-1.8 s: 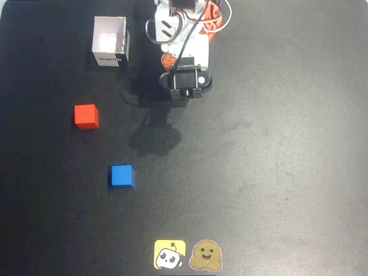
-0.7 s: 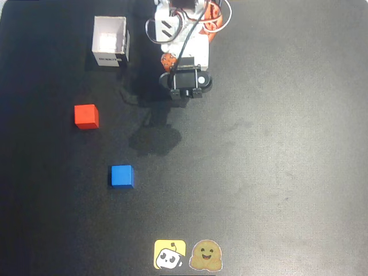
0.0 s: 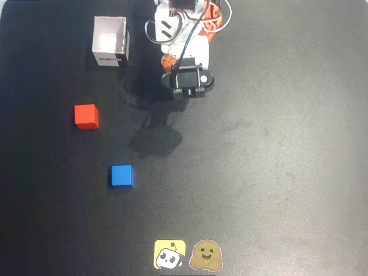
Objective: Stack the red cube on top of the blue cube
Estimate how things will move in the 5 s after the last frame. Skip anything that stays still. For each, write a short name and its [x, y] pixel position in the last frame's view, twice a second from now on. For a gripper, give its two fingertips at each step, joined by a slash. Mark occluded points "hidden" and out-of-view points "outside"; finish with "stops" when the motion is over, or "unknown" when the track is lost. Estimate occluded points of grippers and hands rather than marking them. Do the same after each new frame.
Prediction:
gripper: [187, 94]/[187, 94] [185, 106]/[185, 106] [175, 132]/[175, 132] [121, 124]/[121, 124] [84, 121]/[84, 121] [75, 124]/[75, 124] [74, 130]/[74, 130] [76, 137]/[76, 137] [83, 126]/[83, 126] [86, 115]/[78, 114] [96, 113]/[78, 111]

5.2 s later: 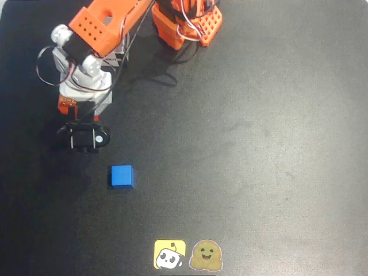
red cube: [87, 117] [87, 117] [91, 114] [97, 112] [110, 118] [117, 130] [118, 147] [118, 164] [119, 171] [120, 174] [121, 176]
gripper: [96, 114]/[76, 112] [98, 118]/[79, 116] [99, 119]/[88, 117] [107, 111]/[95, 109] [116, 121]/[103, 119] [130, 138]/[117, 136] [126, 157]/[114, 155] [132, 170]/[120, 168] [129, 174]/[117, 172] [131, 176]/[115, 173] [134, 178]/[112, 175]

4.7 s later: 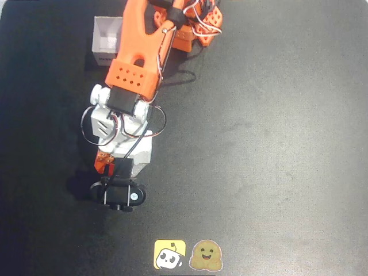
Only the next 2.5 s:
gripper: [131, 176]/[112, 173] [140, 171]/[116, 167] [158, 130]/[157, 130] [173, 111]/[173, 111] [177, 106]/[177, 106] [182, 92]/[182, 92]

